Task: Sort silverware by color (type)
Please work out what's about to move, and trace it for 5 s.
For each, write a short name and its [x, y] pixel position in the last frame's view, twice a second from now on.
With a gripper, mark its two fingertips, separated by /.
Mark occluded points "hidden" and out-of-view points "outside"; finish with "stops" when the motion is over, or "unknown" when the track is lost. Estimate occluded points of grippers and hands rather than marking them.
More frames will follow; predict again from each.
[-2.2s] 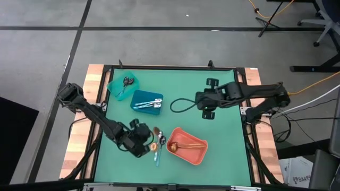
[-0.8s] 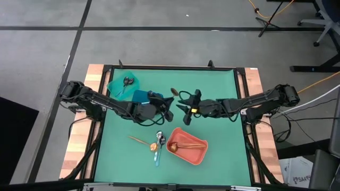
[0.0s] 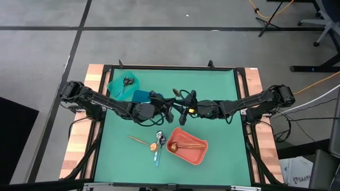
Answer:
copper spoon: [173, 101] [174, 103] [174, 104] [174, 106] [179, 110] [190, 121] [198, 136] [196, 144] [193, 147] [192, 148] [190, 148]
robot's left gripper: [175, 99]/[175, 99] [176, 101]/[177, 102] [176, 101]/[176, 102] [176, 101]/[177, 103] [175, 103]/[177, 107] [167, 108]/[169, 112] [161, 108]/[163, 112] stops
robot's right gripper: [171, 104]/[173, 101] [171, 106]/[172, 104] [172, 105]/[172, 104] [172, 105]/[172, 105] [175, 107]/[175, 107] [189, 118]/[189, 118] [198, 137]/[198, 137] [196, 147]/[196, 147] [191, 149]/[191, 149] [192, 150]/[192, 150] [189, 150]/[190, 150]

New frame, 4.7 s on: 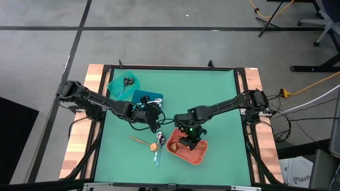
robot's left gripper: [160, 108]/[161, 112] [160, 108]/[161, 112] [160, 108]/[161, 112] [160, 110]/[161, 114] [158, 118]/[159, 122] [153, 125]/[154, 129] [150, 132]/[150, 136] [145, 139]/[144, 143] [143, 140]/[142, 144] stops
robot's right gripper: [191, 150]/[192, 150] [189, 150]/[189, 150] [188, 151]/[190, 149] [188, 150]/[190, 148] [191, 143]/[193, 140] [191, 139]/[193, 136] [193, 135]/[194, 132] [193, 128]/[194, 124] [193, 124]/[194, 121] [192, 122]/[193, 119] [192, 121]/[193, 118]

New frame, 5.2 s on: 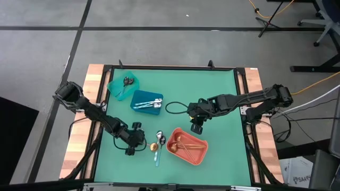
copper spoon: [143, 143] [143, 142] [144, 141] [148, 134] [154, 119] [158, 110] [162, 101] [165, 97] [167, 99] stops
robot's left gripper: [143, 141]/[142, 144] [142, 141]/[142, 142] [144, 141]/[144, 141] [150, 135]/[150, 136] [154, 117]/[154, 117] [158, 108]/[158, 108] [163, 101]/[163, 102] [165, 97]/[165, 97] stops
robot's right gripper: [191, 121]/[192, 118] [191, 121]/[192, 118] [191, 121]/[192, 118] [188, 121]/[189, 118] [184, 119]/[185, 115] [179, 112]/[180, 108] [172, 109]/[174, 105] [172, 102]/[174, 98] [169, 98]/[171, 94] stops

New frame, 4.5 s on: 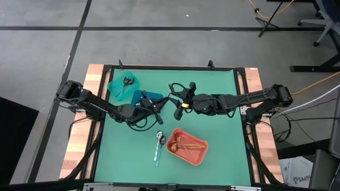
copper spoon: [168, 99] [168, 100] [169, 100] [169, 100] [170, 101] [170, 101] [172, 104] [189, 125] [192, 136] [191, 144] [188, 145]
robot's left gripper: [167, 98]/[168, 98] [167, 97]/[167, 97] [169, 100]/[169, 100] [169, 101]/[170, 102] [169, 101]/[170, 102] [169, 101]/[170, 102] [169, 101]/[170, 104] [169, 103]/[171, 106] stops
robot's right gripper: [168, 97]/[171, 93] [168, 97]/[171, 93] [168, 97]/[171, 93] [168, 97]/[171, 93] [169, 97]/[169, 97] [168, 98]/[168, 98] [170, 103]/[170, 103] [185, 122]/[185, 122] [192, 134]/[192, 134] [191, 147]/[191, 147] [186, 149]/[186, 149]

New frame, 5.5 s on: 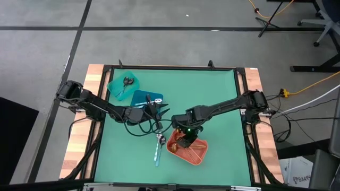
robot's left gripper: [168, 105]/[170, 108] [168, 105]/[170, 109] [168, 105]/[170, 109] [168, 105]/[170, 109] [168, 105]/[170, 109] [168, 105]/[170, 109] [167, 110]/[168, 113] [168, 119]/[169, 122] [166, 123]/[168, 126] [161, 138]/[163, 140] [156, 148]/[158, 149]
robot's right gripper: [188, 146]/[188, 146] [187, 146]/[187, 146] [187, 146]/[187, 146] [186, 147]/[188, 145] [189, 146]/[191, 144] [193, 143]/[194, 141] [197, 126]/[198, 123] [199, 115]/[200, 112] [199, 109]/[199, 105] [196, 107]/[197, 103] [193, 106]/[193, 103]

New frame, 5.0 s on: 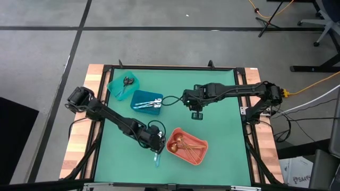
silver spoon with white handle: [157, 145] [157, 145] [157, 145] [157, 145] [156, 145] [155, 144] [152, 136] [152, 124] [152, 113] [152, 109] [152, 106]
robot's left gripper: [156, 148]/[158, 149] [156, 146]/[159, 148] [157, 144]/[160, 145] [156, 145]/[159, 146] [155, 145]/[156, 145] [155, 144]/[155, 144] [152, 137]/[152, 137] [152, 124]/[152, 124] [152, 112]/[152, 112] [152, 109]/[153, 109] [152, 104]/[152, 105]
robot's right gripper: [193, 106]/[193, 103] [191, 106]/[191, 102] [191, 106]/[191, 102] [191, 106]/[191, 103] [190, 106]/[190, 102] [190, 106]/[190, 102] [189, 106]/[189, 102] [188, 105]/[188, 102] stops

